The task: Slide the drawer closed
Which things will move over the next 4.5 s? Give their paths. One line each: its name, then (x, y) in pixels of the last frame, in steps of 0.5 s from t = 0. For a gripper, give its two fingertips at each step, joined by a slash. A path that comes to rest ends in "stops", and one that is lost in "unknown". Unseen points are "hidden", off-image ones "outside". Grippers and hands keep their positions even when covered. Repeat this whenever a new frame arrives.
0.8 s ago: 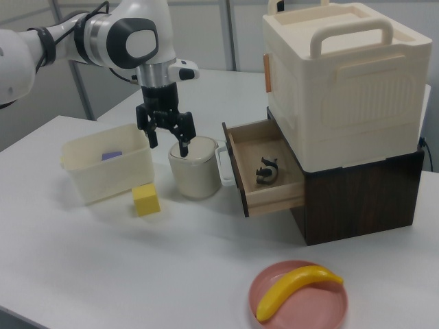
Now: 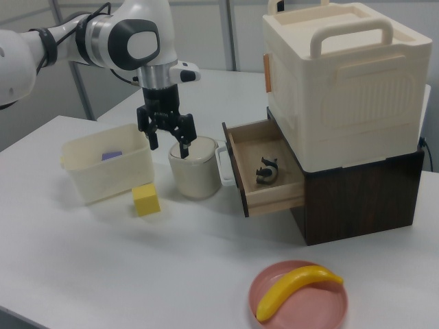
wooden drawer with white handle: (265, 167) (265, 167) (265, 167) (265, 167) (280, 163) (296, 160) (312, 157) stops
gripper: (185, 157)/(157, 150) (184, 158)/(157, 151) (179, 161)/(163, 157) (173, 161)/(170, 160) (188, 178)/(188, 178) (232, 178)/(232, 178) (275, 177)/(274, 176) (261, 182)/(259, 179) (204, 159)/(183, 150) (186, 153)/(159, 146)

